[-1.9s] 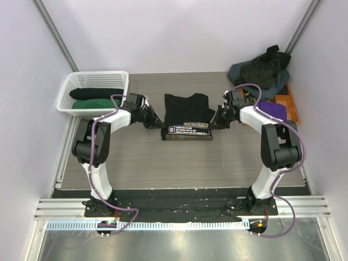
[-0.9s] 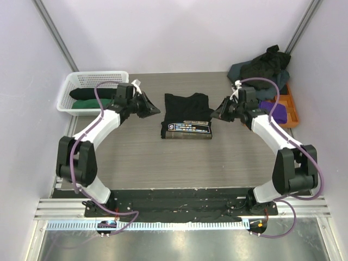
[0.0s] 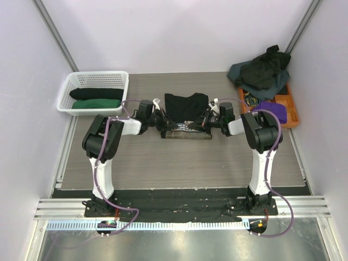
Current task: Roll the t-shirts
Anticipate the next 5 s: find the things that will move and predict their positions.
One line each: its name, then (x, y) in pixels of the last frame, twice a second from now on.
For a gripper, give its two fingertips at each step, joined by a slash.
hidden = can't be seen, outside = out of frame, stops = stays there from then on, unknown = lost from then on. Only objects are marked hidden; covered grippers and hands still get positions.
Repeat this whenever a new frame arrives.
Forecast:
robot's left gripper: (177, 126)/(177, 126) (168, 124)/(168, 124) (159, 127)/(163, 126) (160, 134)/(163, 133) (163, 136)/(164, 135) (162, 137)/(162, 137) (157, 138)/(157, 138) (157, 139)/(157, 139) (157, 139)/(157, 139) (157, 139)/(157, 139) (162, 140)/(162, 140)
robot's right gripper: (189, 126)/(189, 126) (192, 125)/(192, 125) (203, 123)/(211, 126) (211, 134)/(216, 136) (210, 138)/(211, 138) (206, 147)/(206, 147) (206, 144)/(214, 144) (201, 140)/(207, 140) (203, 140)/(208, 141) (203, 144)/(203, 144) (205, 160)/(207, 160)

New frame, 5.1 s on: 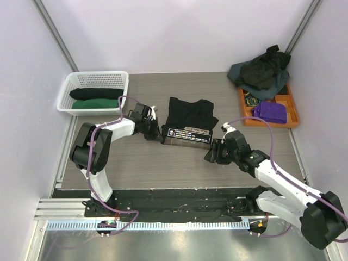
black printed t-shirt: (189, 123) (189, 123) (190, 124) (193, 129) (197, 130) (200, 129) (202, 135) (203, 140) stops
robot's left gripper: (163, 140)/(163, 140) (162, 140)/(162, 140) (162, 140)/(162, 140) (161, 139)/(161, 139) (168, 134)/(168, 134) (168, 135)/(168, 135) (167, 133)/(167, 133) (168, 131)/(172, 130) (160, 139)/(167, 135) (168, 131)/(170, 129) (171, 130)/(171, 130)
robot's right gripper: (205, 158)/(213, 158) (209, 149)/(216, 151) (207, 147)/(209, 148) (205, 161)/(205, 161) (201, 170)/(207, 170) (204, 161)/(210, 162) (200, 158)/(201, 158) (193, 170)/(199, 171) (199, 168)/(205, 169) (201, 166)/(207, 166) (190, 159)/(206, 155)

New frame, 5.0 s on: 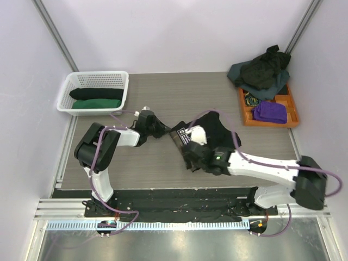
robot's left gripper: (171, 129)/(171, 129) (172, 128)/(172, 128) (172, 129)/(172, 129) (172, 129)/(172, 129) (171, 128)/(171, 128) (170, 128)/(170, 128) (163, 127)/(169, 120) (149, 119)/(156, 112) (155, 131)/(162, 124) (167, 137)/(178, 128) (173, 131)/(179, 125)
robot's right gripper: (189, 159)/(205, 153) (180, 156)/(192, 147) (175, 152)/(185, 144) (180, 149)/(189, 142) (183, 147)/(193, 140) (190, 146)/(191, 145) (190, 147)/(191, 146) (189, 148)/(190, 148) (185, 147)/(186, 147) (180, 147)/(181, 147) (180, 148)/(180, 148)

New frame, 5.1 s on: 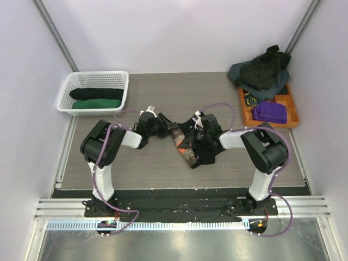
black printed t-shirt: (200, 141) (199, 141) (199, 142) (198, 145) stops
robot's left gripper: (174, 130)/(178, 126) (175, 129)/(178, 126) (174, 129)/(177, 127) (173, 129)/(179, 125) (169, 129)/(178, 122) (165, 134)/(171, 128) (170, 137)/(173, 134) (173, 134)/(174, 134) stops
robot's right gripper: (179, 148)/(180, 148) (177, 147)/(181, 148) (183, 151)/(189, 152) (189, 160)/(189, 160) (186, 164)/(186, 165) (186, 165)/(187, 165) (186, 164)/(187, 164) (188, 164)/(189, 165) (194, 167)/(197, 168) (193, 168)/(197, 169) (200, 162)/(212, 164)

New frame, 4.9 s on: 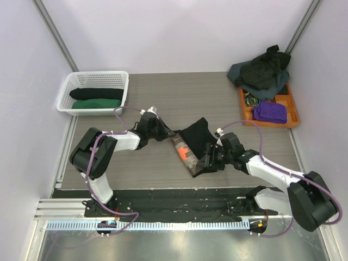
robot's left gripper: (173, 133)/(174, 133) (173, 133)/(173, 133) (173, 133)/(173, 133) (173, 133)/(173, 133) (174, 132)/(174, 132) (174, 131)/(174, 131) (175, 132)/(175, 132) (163, 129)/(173, 123) (167, 131)/(176, 125) (168, 134)/(178, 127) (167, 134)/(175, 128)
robot's right gripper: (198, 165)/(207, 167) (187, 160)/(202, 156) (173, 162)/(187, 152) (175, 160)/(185, 151) (181, 154)/(189, 145) (185, 153)/(191, 147) (189, 153)/(191, 151) (189, 153)/(192, 151) (180, 150)/(183, 149) (175, 151)/(177, 151) (175, 152)/(178, 152)

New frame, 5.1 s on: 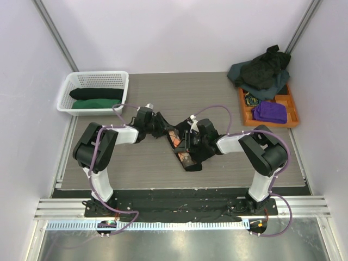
robot's right gripper: (175, 152)/(178, 152) (175, 152)/(179, 152) (183, 164)/(191, 163) (185, 169)/(195, 168) (186, 166)/(195, 164) (188, 167)/(189, 167) (184, 169)/(186, 170) (191, 157)/(197, 156) (184, 154)/(184, 154) (183, 164)/(183, 164) (177, 146)/(177, 146)

